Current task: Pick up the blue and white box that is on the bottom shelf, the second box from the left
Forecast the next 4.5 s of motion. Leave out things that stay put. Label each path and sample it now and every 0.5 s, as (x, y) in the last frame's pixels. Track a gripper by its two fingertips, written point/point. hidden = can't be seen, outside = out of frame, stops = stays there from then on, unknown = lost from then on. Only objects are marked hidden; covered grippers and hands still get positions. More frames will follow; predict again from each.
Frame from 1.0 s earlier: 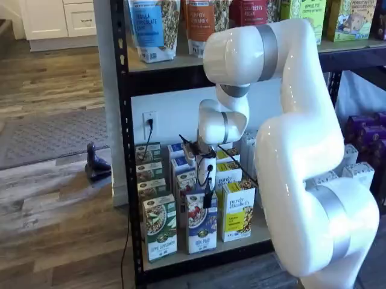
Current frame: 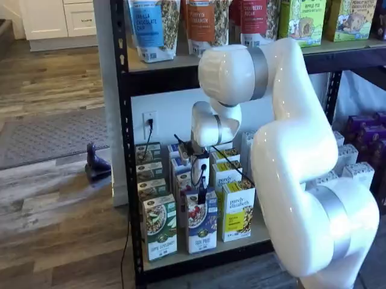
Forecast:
blue and white Flax Plus box: (201, 222) (201, 222) (201, 222) (202, 222) (202, 222) (202, 223) (202, 223) (204, 225) (207, 228) (208, 229)
robot gripper: (200, 204)/(197, 189) (200, 209)/(196, 194) (201, 215)/(197, 199) (202, 217)/(198, 202) (200, 218)/(198, 206) (200, 219)/(198, 209) (200, 219)/(198, 212) (202, 221)/(201, 214) (205, 222)/(204, 215) (206, 223)/(205, 216)

